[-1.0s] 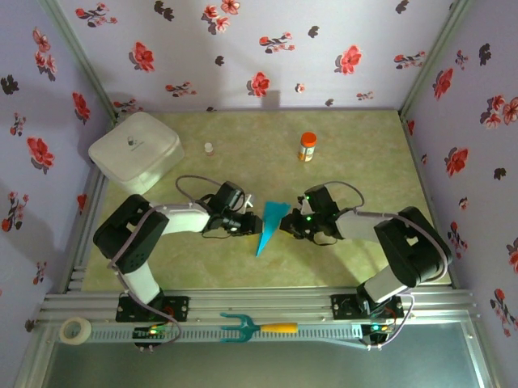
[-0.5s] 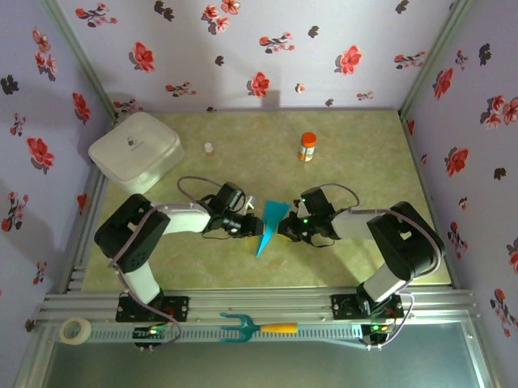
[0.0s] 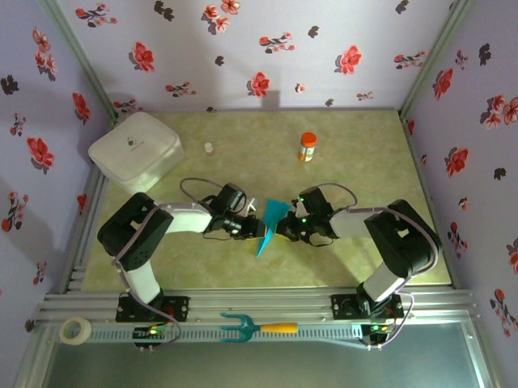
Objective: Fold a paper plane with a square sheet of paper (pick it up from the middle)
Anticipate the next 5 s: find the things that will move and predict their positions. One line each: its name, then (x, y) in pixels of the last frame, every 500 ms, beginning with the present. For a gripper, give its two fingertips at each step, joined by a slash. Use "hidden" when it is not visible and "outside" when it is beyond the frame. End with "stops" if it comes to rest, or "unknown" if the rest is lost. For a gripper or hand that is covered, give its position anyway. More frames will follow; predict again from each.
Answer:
blue paper plane: (273, 222) (273, 221) (259, 211) (252, 213) (250, 216) (252, 215) (255, 213) stops
robot's left gripper: (262, 236)/(267, 235) (269, 235)/(269, 235) (258, 222)/(259, 222) (246, 226)/(246, 226) (246, 227)/(248, 227) (245, 229)/(249, 230) (249, 227)/(255, 228) (253, 226)/(262, 226) (251, 227)/(260, 227) (250, 216)/(262, 215) (199, 202)/(214, 200)
robot's right gripper: (275, 233)/(277, 234) (274, 232)/(276, 233) (281, 225)/(284, 227) (282, 224)/(285, 226) (282, 224)/(285, 226) (282, 225)/(285, 227) (282, 225)/(286, 227) (288, 216)/(292, 218) (293, 216)/(297, 219) (299, 209)/(304, 212) (332, 178)/(354, 184)

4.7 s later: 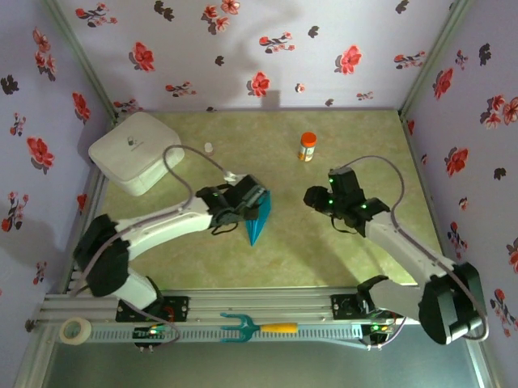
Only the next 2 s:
robot's left gripper: (239, 207)/(252, 206) (168, 199)/(192, 194) (139, 197)/(165, 194) (144, 187)/(170, 184) (139, 184)/(166, 181)
robot's right gripper: (309, 197)/(320, 201) (346, 176)/(372, 182) (349, 182)/(373, 186) (354, 179)/(381, 186) (354, 179)/(381, 186)

